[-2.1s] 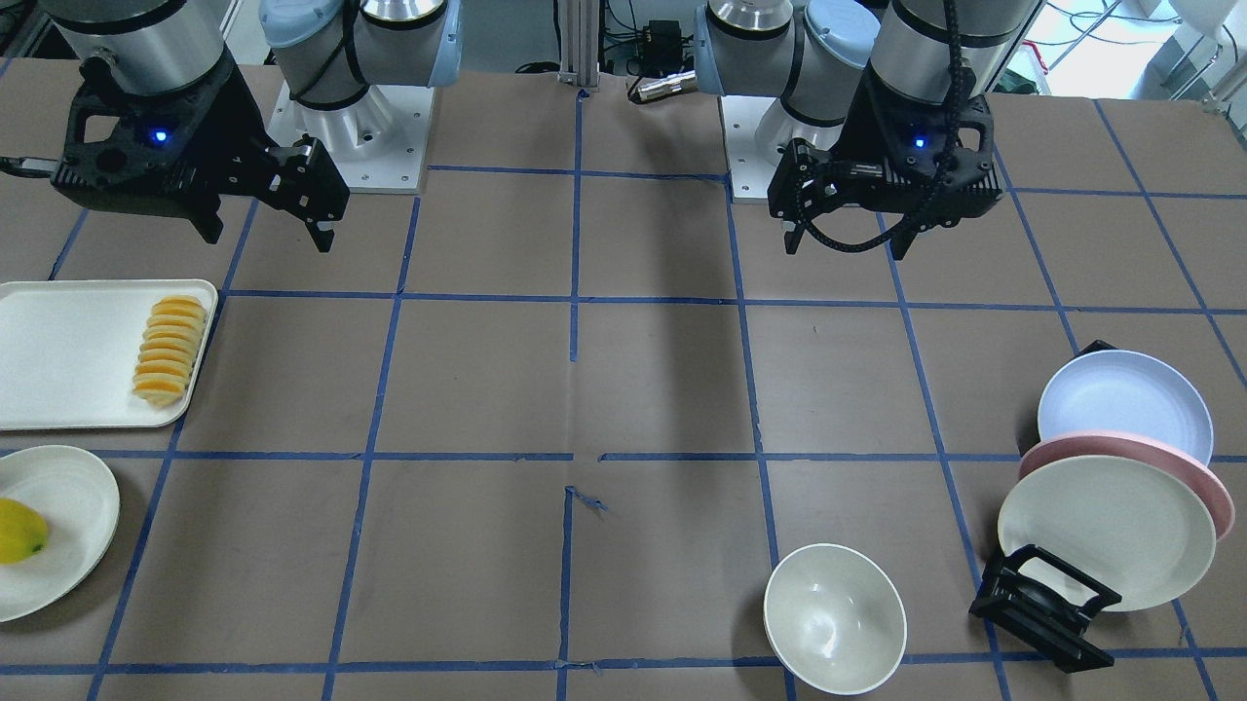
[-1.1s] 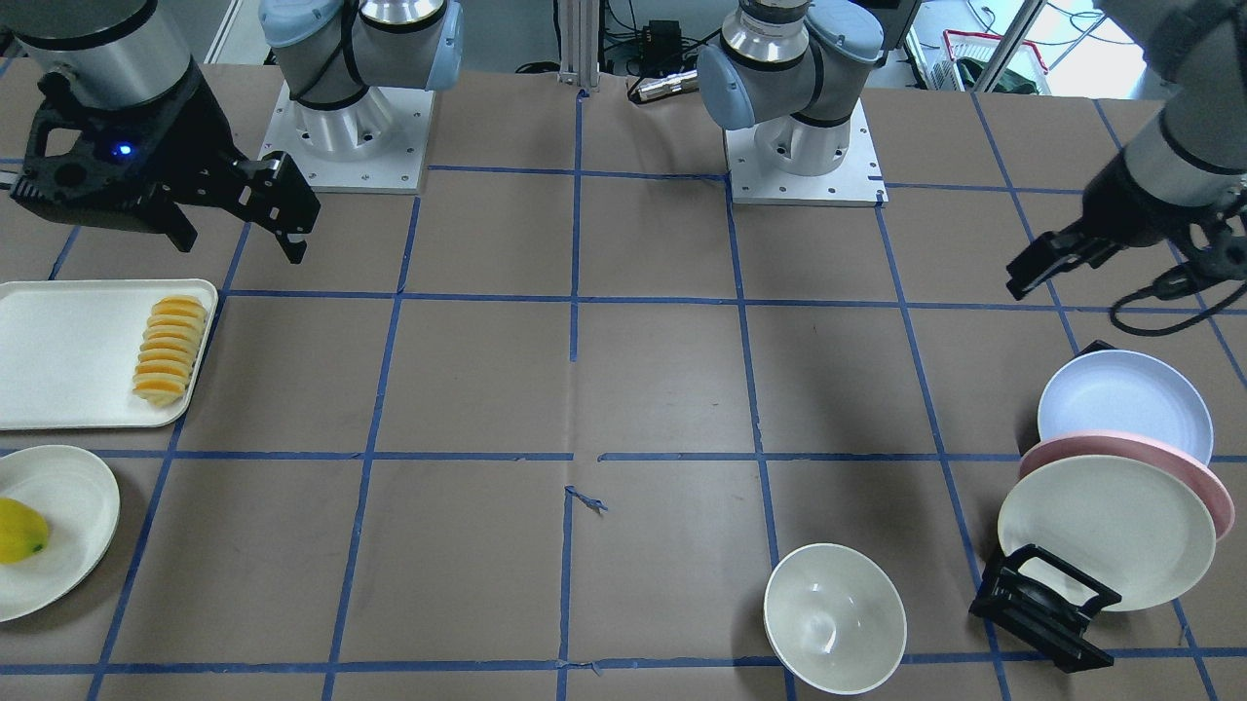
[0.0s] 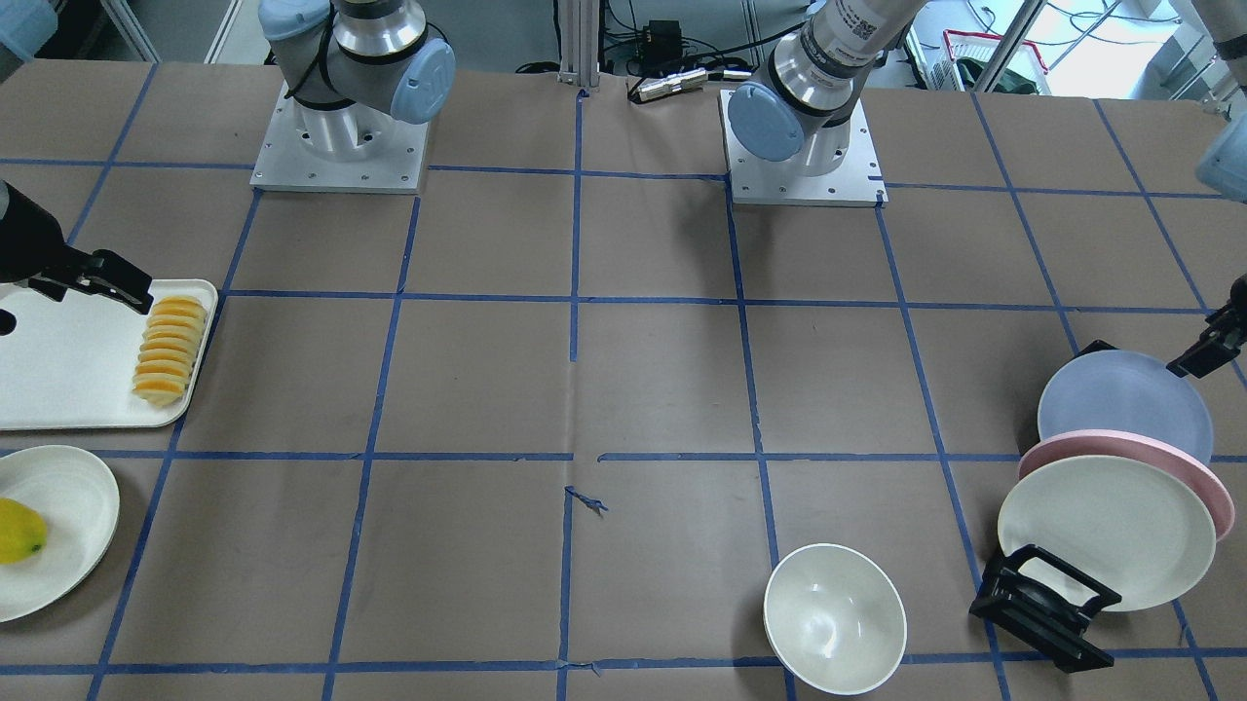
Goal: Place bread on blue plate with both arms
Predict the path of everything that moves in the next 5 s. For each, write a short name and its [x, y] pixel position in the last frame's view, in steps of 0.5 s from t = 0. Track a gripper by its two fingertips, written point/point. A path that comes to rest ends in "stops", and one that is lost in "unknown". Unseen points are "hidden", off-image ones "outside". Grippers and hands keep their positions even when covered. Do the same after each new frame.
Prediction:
ridged yellow bread loaf: [169, 349] [169, 349] [169, 349] [169, 349] [169, 349] [163, 350] [156, 351] [149, 352] [117, 348] [86, 342] [102, 335]
blue plate: [1124, 411] [1123, 409] [1123, 408] [1121, 408] [1118, 409] [1116, 409] [1114, 409] [1111, 409] [1113, 380] [1098, 347] [972, 334]
robot's left gripper: [1211, 326]/[1175, 369] [1196, 349]/[1165, 388] [1164, 369]/[1156, 378] [1168, 368]/[1168, 368] [1194, 338]/[1194, 338] [1174, 358]/[1169, 364] [1169, 372]/[1150, 393] [1155, 379]/[1155, 379] [1166, 367]/[1166, 367] [1165, 293]/[1165, 293] [1058, 256]/[1058, 256]
robot's right gripper: [148, 307]/[69, 295] [163, 331]/[87, 320] [177, 353]/[105, 344] [186, 368]/[118, 359] [186, 363]/[118, 354] [196, 357]/[133, 349] [184, 356]/[157, 352] [159, 358]/[149, 356] [110, 354]/[100, 353] [86, 348]/[78, 347] [102, 341]/[95, 340]

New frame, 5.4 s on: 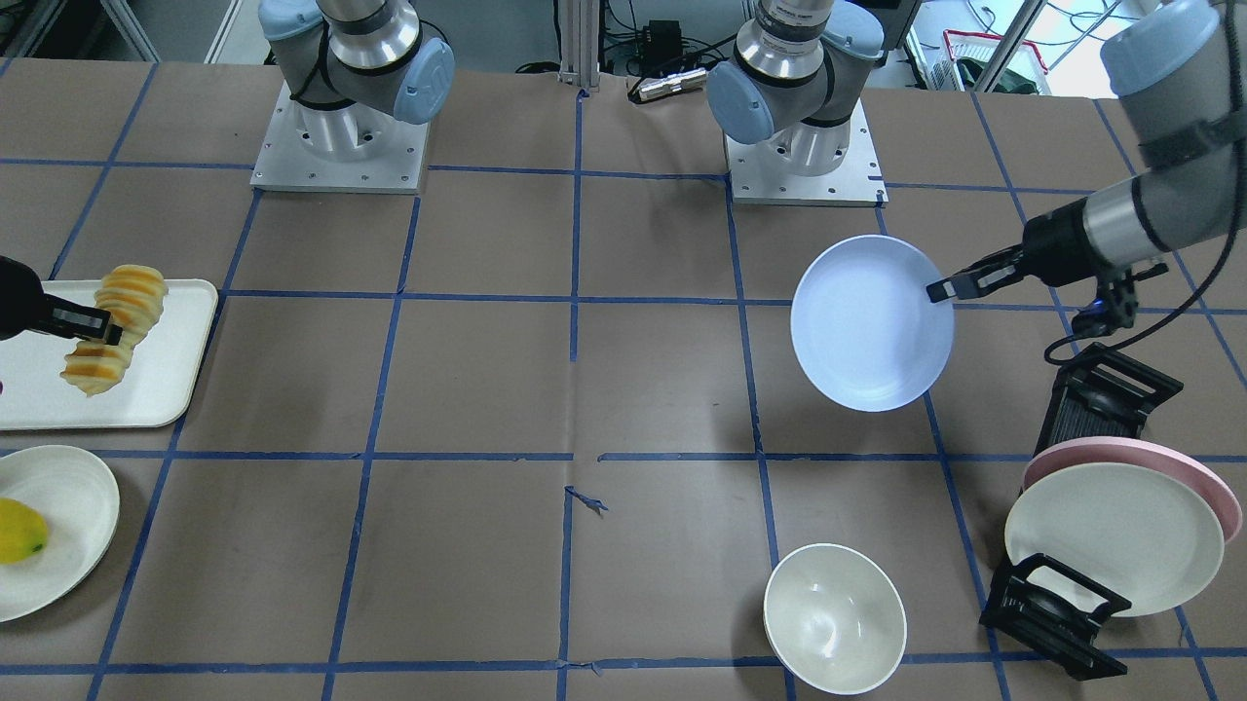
ridged yellow bread loaf: [115, 329] [124, 329] [167, 337] [215, 345] [300, 353] [440, 360] [545, 378] [579, 396] [590, 401] stops
blue plate: [873, 323] [697, 373] [646, 389] [610, 401] [588, 409] stops
robot's left gripper: [925, 296]/[925, 296] [762, 353]/[762, 353] [664, 378]/[664, 378] [676, 389]/[646, 395] [801, 386]/[728, 394] [940, 288]/[850, 287] [890, 248]/[792, 245] [927, 248]/[832, 248] stops
robot's right gripper: [117, 336]/[110, 335] [127, 336]/[119, 334] [138, 339]/[130, 338] [198, 352]/[191, 350] [298, 354]/[290, 353] [451, 344]/[443, 342] [548, 365]/[541, 364] [589, 395]/[582, 394] [598, 399]/[580, 398] [621, 400]/[554, 396] [542, 373]/[463, 365]

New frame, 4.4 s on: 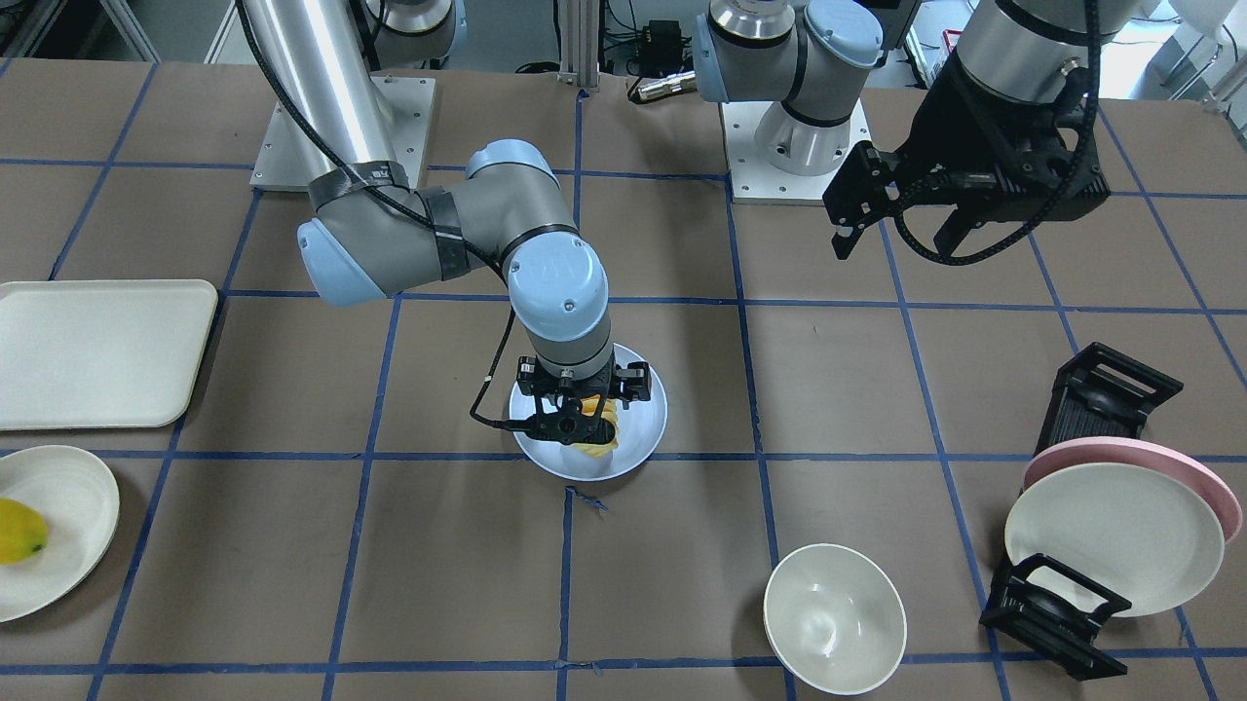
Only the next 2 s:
robot's right gripper: [620, 400]/[558, 396] [564, 379]/[488, 371] [408, 321]/[317, 310] [327, 270]/[231, 251] [334, 262]/[239, 244]

